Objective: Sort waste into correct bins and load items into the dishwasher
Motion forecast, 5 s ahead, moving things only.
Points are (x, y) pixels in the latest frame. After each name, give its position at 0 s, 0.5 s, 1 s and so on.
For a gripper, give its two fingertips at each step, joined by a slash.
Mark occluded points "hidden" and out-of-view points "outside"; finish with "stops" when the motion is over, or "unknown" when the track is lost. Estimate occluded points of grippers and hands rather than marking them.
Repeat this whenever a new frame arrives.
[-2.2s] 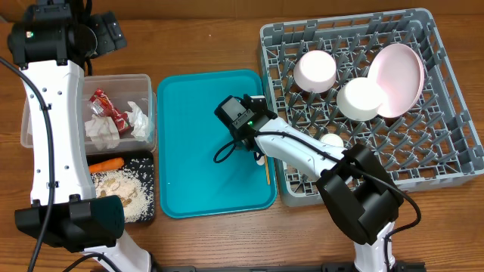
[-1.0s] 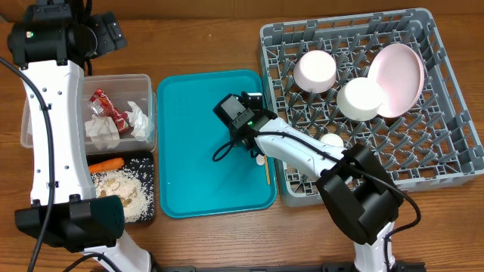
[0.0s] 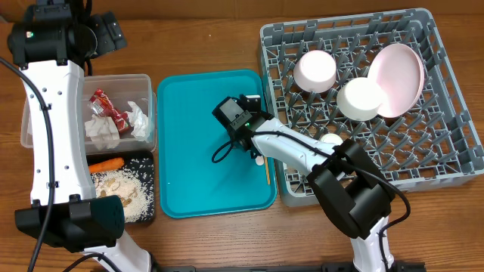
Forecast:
white plastic fork: (256, 130) (253, 131) (250, 133) (261, 119) (276, 101) (307, 91) (306, 94) (306, 97) (305, 100) (304, 104) (299, 119)
robot's right gripper: (248, 133)/(257, 133) (248, 136)/(250, 135) (250, 140)/(252, 139) (236, 128)/(239, 127) (278, 96)/(280, 96) (309, 90)/(311, 90) (306, 99)/(308, 99) (306, 99)/(308, 99) (306, 99)/(308, 99) (305, 103)/(307, 102) (299, 105)/(318, 103)

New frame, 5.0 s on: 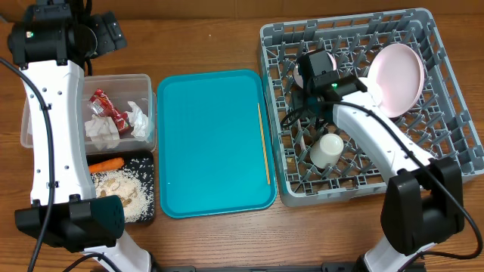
wooden chopstick: (264, 144) (264, 144) (264, 144) (264, 144) (264, 144) (264, 144) (263, 144) (260, 144) (254, 147) stops
robot's right gripper: (299, 105)/(318, 103) (253, 102)/(268, 98) (232, 130)/(247, 128) (244, 142)/(250, 141) (249, 143)/(257, 142) (254, 144)/(264, 143) (255, 144)/(267, 143) (249, 144)/(262, 143) (249, 149)/(257, 148) (251, 149)/(255, 149) (253, 149)/(253, 149)

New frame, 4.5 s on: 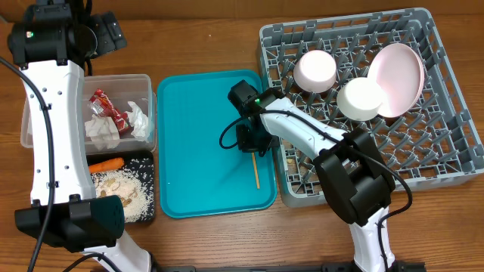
wooden chopstick: (252, 149) (253, 150) (255, 141) (281, 114) (306, 97) (306, 101) (303, 112) (302, 119) stops
robot's right gripper: (251, 149)/(255, 149) (253, 149)/(253, 149) (253, 143)/(253, 143) (291, 106)/(291, 106) (307, 102)/(307, 102) (308, 102)/(310, 102) (302, 104)/(316, 101) (287, 101)/(320, 95) stops

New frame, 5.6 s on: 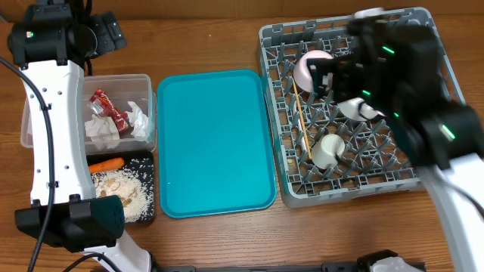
robot's left gripper: (69, 52)/(112, 34) (69, 52)/(112, 35) (69, 52)/(112, 34) (69, 52)/(112, 34) (69, 52)/(112, 34) (69, 52)/(112, 34) (69, 52)/(112, 34) (69, 52)/(112, 34) (69, 52)/(112, 34) (67, 51)/(110, 33) (5, 51)/(64, 23)
robot's right gripper: (311, 63)/(356, 51) (361, 102)/(417, 90) (355, 150)/(402, 141) (346, 151)/(387, 144) (344, 154)/(383, 151) (347, 154)/(387, 151) stops

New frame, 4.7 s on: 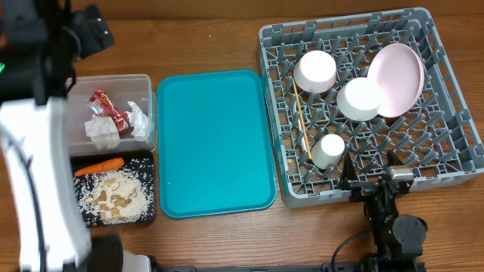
robot's left gripper: (47, 45)/(96, 24) outside/(52, 30) outside/(61, 85) (56, 171)/(107, 148) (95, 166)/(129, 141) (123, 159)/(152, 145) (129, 166)/(160, 155) (129, 160)/(170, 160) (124, 160)/(166, 160) stops

